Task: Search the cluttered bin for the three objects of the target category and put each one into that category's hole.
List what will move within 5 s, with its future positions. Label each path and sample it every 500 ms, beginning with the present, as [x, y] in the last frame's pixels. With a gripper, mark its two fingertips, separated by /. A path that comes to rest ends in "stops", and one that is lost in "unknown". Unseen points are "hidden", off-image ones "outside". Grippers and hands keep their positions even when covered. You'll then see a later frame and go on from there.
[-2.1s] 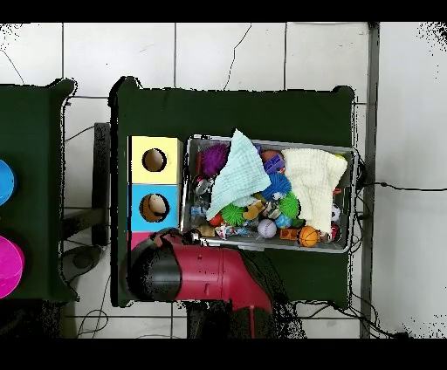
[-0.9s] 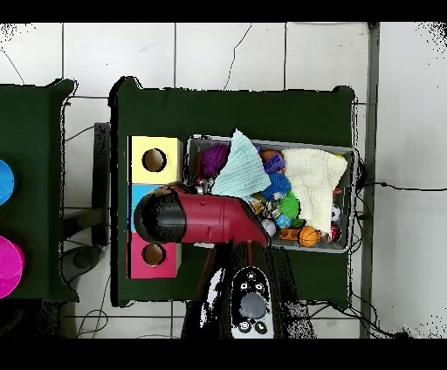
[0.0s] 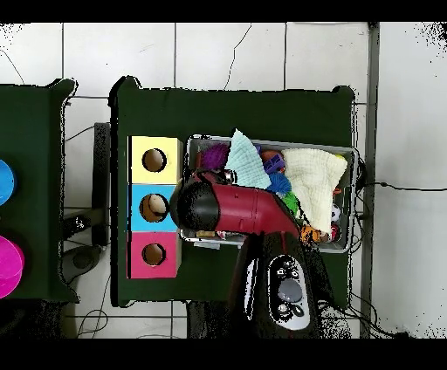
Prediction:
gripper: [207, 170]/[222, 169] [203, 170]/[218, 169] [205, 179]/[219, 178] [208, 185]/[222, 184] [204, 183]/[217, 183] [192, 188]/[205, 188] [197, 189]/[210, 189] [202, 198]/[214, 198] [199, 200]/[212, 202] [196, 202]/[209, 205] [194, 205]/[207, 209]

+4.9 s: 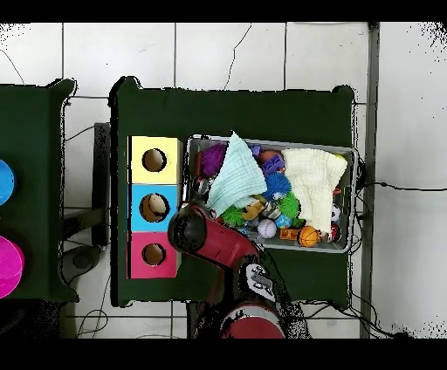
blue and white wrapped candy: hidden hidden hidden hidden hidden hidden hidden [196, 214] [196, 215] [192, 217] [185, 217]
gripper: [194, 205]/[207, 209] [194, 206]/[206, 210] [196, 204]/[208, 209] [198, 203]/[209, 208] [197, 205]/[208, 210] [195, 208]/[206, 213] [196, 208]/[204, 212] [197, 208]/[203, 212] [195, 208]/[202, 211] [192, 206]/[199, 210] [183, 204]/[190, 207]

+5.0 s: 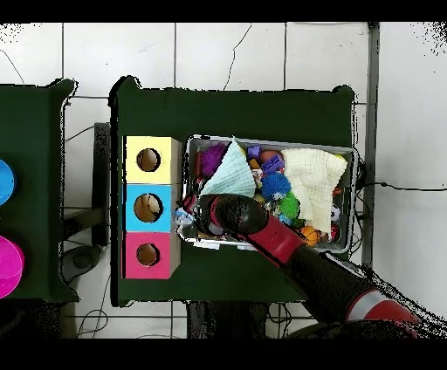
blue and white wrapped candy: [185, 217] [178, 217] [177, 218] [165, 226] [156, 228] [147, 225] [135, 226] [132, 226] [131, 226] [132, 224] hidden
light blue cloth: [229, 179] [226, 181] [224, 181] [216, 187] [212, 191] [208, 193] [201, 196] stops
gripper: [183, 204]/[190, 207] [178, 202]/[185, 205] [175, 202]/[183, 205] [161, 210]/[169, 213] [152, 213]/[160, 215] [145, 211]/[153, 213] [129, 212]/[139, 215] [128, 211]/[141, 214] [127, 211]/[140, 214] [128, 211]/[142, 212] [136, 205]/[151, 204]

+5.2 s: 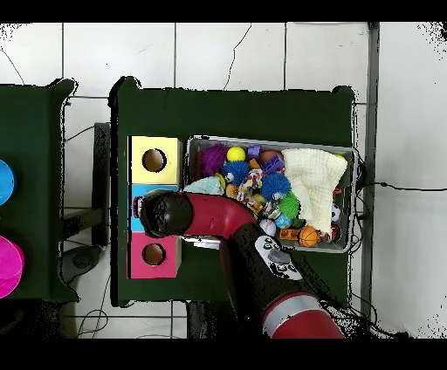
blue and white wrapped candy: hidden hidden hidden [151, 212] [150, 212] [135, 212] [131, 209] stops
gripper: [144, 203]/[159, 202] [149, 203]/[164, 201] [150, 204]/[165, 203] [153, 200]/[168, 200] [152, 196]/[166, 199] [137, 204]/[151, 208] [133, 208]/[147, 211] [133, 208]/[148, 211] [139, 215]/[153, 216] [144, 223]/[159, 222] [153, 218]/[167, 218]

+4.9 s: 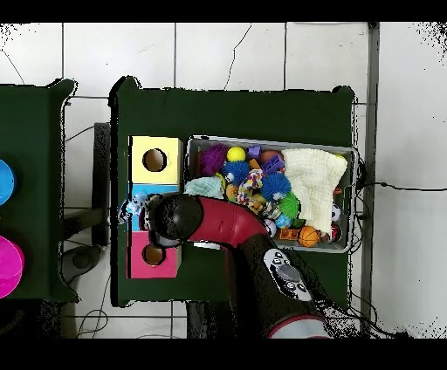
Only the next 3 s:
light blue cloth: [201, 197] [201, 197] [198, 197] [195, 196] [193, 195] stops
gripper: [151, 219]/[166, 219] [162, 211]/[177, 210] [175, 194]/[189, 194] [176, 190]/[191, 190] [184, 182]/[198, 180] [206, 163]/[219, 160] [212, 159]/[226, 157]

